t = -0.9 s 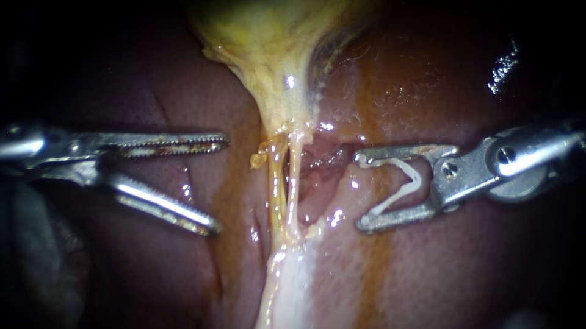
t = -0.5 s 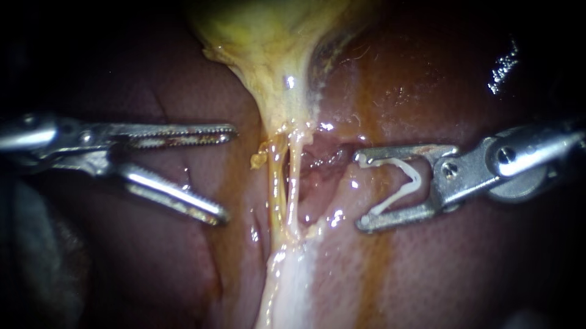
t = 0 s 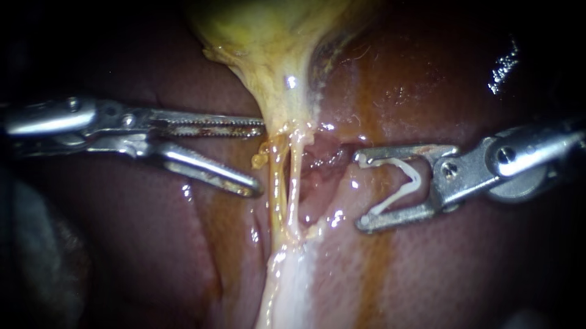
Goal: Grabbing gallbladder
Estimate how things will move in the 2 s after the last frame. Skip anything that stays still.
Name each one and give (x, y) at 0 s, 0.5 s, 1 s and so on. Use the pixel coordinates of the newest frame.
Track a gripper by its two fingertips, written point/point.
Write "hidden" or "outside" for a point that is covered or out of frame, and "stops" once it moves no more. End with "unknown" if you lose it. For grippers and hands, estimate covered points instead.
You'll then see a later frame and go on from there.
left gripper: (267, 127)/(260, 190) (274, 140)/(268, 170) (256, 122)/(252, 145) (239, 104)/(236, 120) (225, 90)/(223, 101)

